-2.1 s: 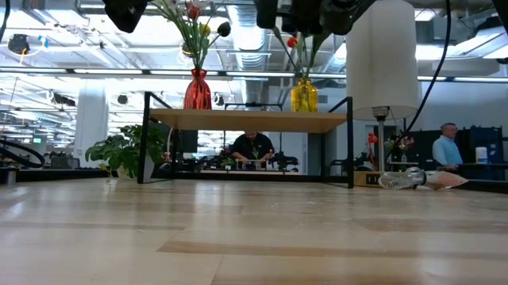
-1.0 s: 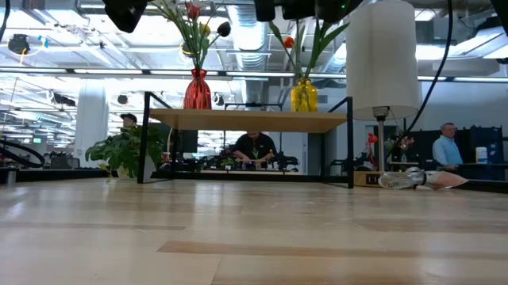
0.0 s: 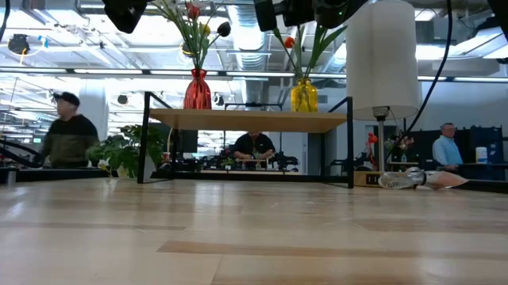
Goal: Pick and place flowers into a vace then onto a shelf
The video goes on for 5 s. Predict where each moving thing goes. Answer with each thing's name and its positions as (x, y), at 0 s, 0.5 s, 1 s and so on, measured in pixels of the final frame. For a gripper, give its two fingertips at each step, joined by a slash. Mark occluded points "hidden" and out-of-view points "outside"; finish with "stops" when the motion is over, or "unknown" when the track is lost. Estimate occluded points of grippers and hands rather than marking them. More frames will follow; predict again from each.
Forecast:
white and blue tulip bunch: (302, 24) (302, 28) (304, 34) (307, 40) (308, 43) (309, 45) (310, 45) (312, 46) stops
robot's right gripper: (294, 27)/(294, 27) (297, 31)/(297, 31) (300, 36)/(302, 35) (298, 40)/(310, 37) (290, 33)/(306, 31) (286, 28)/(304, 28) (280, 24)/(305, 24) (275, 13)/(301, 15) outside outside outside

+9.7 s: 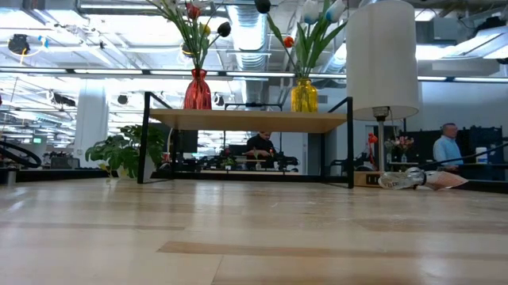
robot's left gripper: outside outside outside outside outside outside outside (124, 46)/(124, 46) (118, 95)/(118, 95) stops
robot's right gripper: outside outside outside outside outside outside outside (403, 46)/(403, 46) stops

